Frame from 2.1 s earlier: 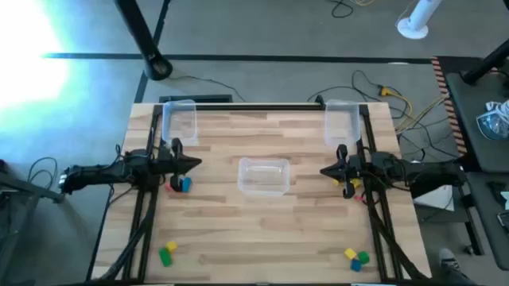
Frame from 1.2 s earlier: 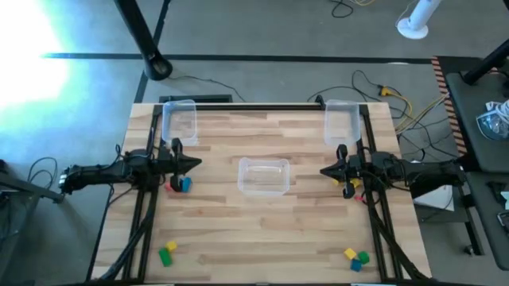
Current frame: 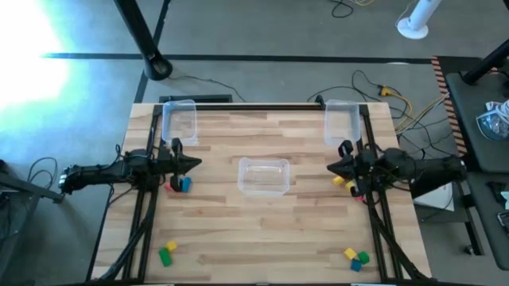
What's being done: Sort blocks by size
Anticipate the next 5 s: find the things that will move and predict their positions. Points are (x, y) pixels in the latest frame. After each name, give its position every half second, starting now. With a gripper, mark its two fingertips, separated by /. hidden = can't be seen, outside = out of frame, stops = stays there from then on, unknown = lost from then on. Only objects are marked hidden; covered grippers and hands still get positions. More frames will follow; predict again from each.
yellow cylinder block: (338, 180) hidden hidden hidden hidden hidden hidden (267, 173) (262, 174) stops
right gripper: (327, 166)/(327, 168) (326, 172)/(326, 180) (332, 172)/(337, 187) (334, 175)/(341, 187) (333, 172)/(338, 183) (331, 170)/(335, 179) (311, 169)/(310, 176) (278, 169)/(272, 175) (267, 171)/(259, 176) (266, 169)/(257, 175) (287, 173)/(281, 181)

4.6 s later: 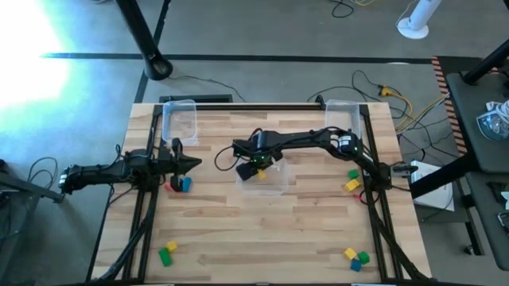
yellow cube: (350, 186) hidden hidden hidden (350, 186) (352, 187) (352, 187) (352, 187) hidden (344, 121) (342, 120)
right gripper: (266, 169)/(256, 175) (292, 174)/(288, 183) (319, 178)/(319, 191) (346, 183)/(351, 199) (343, 180)/(352, 194) (346, 181)/(353, 192) (348, 184)/(354, 191) (348, 184)/(354, 191) (333, 174)/(337, 181) (337, 138)/(334, 144) (345, 118)/(338, 122)

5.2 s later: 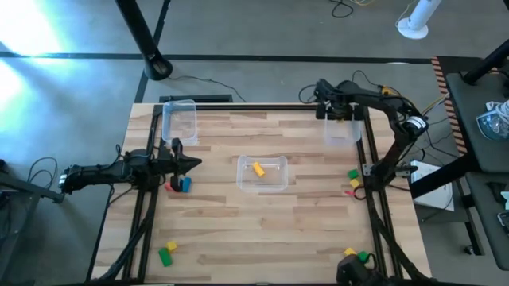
right gripper: (344, 118)/(336, 121) (342, 119)/(334, 120) (340, 119)/(332, 118) (340, 119)/(330, 118) (342, 124)/(328, 122) (336, 139)/(327, 145) (333, 152)/(327, 164) (338, 157)/(337, 170) (343, 163)/(347, 175) (349, 168)/(356, 179) (351, 168)/(355, 177)

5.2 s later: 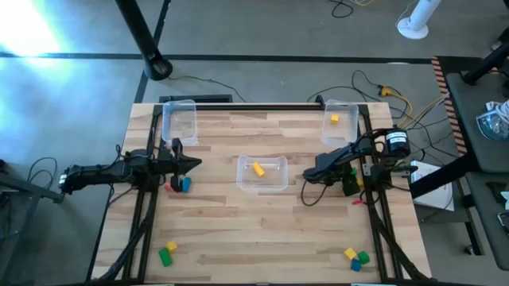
green cube: (353, 172) (346, 168) hidden hidden hidden hidden hidden (336, 131) stops
left gripper: (202, 160)/(202, 162) (202, 160)/(202, 162) (202, 160)/(202, 162) (202, 160)/(202, 162) (202, 160)/(202, 162) (202, 160)/(202, 162) (202, 160)/(202, 162) (202, 160)/(202, 162) (202, 160)/(202, 162) (201, 158)/(201, 160) (197, 147)/(197, 149)
right gripper: (351, 168)/(355, 176) (344, 164)/(347, 173) (347, 128)/(341, 134) (342, 123)/(335, 126) (341, 129)/(333, 129) (342, 131)/(332, 130) (344, 131)/(330, 129) (336, 127)/(321, 129) (296, 141)/(285, 154) (276, 169)/(270, 186) (277, 167)/(272, 186)

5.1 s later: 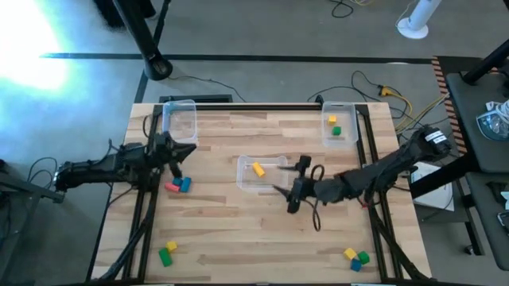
blue cube: (177, 181) (177, 181) (177, 181) (177, 181) (177, 181) (176, 179) (181, 174) (212, 153) (239, 168) (254, 185) (257, 189)
left gripper: (196, 145)/(196, 147) (165, 163)/(169, 165) (166, 167)/(173, 172) (168, 171)/(178, 178) (169, 176)/(182, 185) (170, 176)/(180, 183) (178, 173)/(185, 178) (213, 151)/(217, 159) (239, 164)/(243, 175) (255, 181)/(256, 193) (258, 184)/(258, 196)
right gripper: (277, 167)/(272, 186) (288, 140)/(282, 158) (291, 159)/(287, 178) (294, 178)/(292, 198) (297, 197)/(297, 218) (298, 197)/(297, 217) (294, 195)/(293, 214) (274, 185)/(270, 204) (263, 182)/(262, 201) (259, 185)/(262, 202) (254, 183)/(259, 197)

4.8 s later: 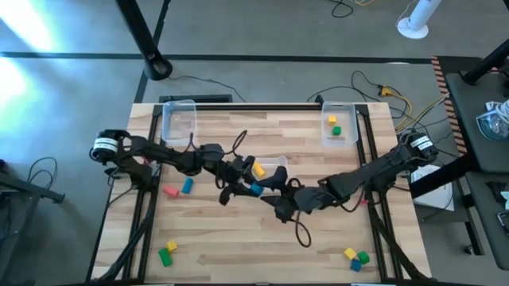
blue cube: (257, 188) (257, 189) (257, 190) (289, 144) (310, 132) (327, 131) (333, 132) (333, 132) hidden (333, 132) (333, 132)
left gripper: (258, 184)/(258, 196) (258, 184)/(258, 196) (259, 184)/(258, 197) (247, 166)/(246, 184) (238, 164)/(239, 182) (232, 166)/(233, 185) stops
right gripper: (255, 183)/(259, 198) (251, 184)/(258, 195) (251, 186)/(256, 194) (288, 139)/(286, 149) (312, 128)/(307, 136) (331, 129)/(324, 133) (339, 127)/(326, 133) (333, 121)/(322, 132) (323, 157)/(315, 173) (335, 205)/(325, 222) (347, 235)/(342, 252)

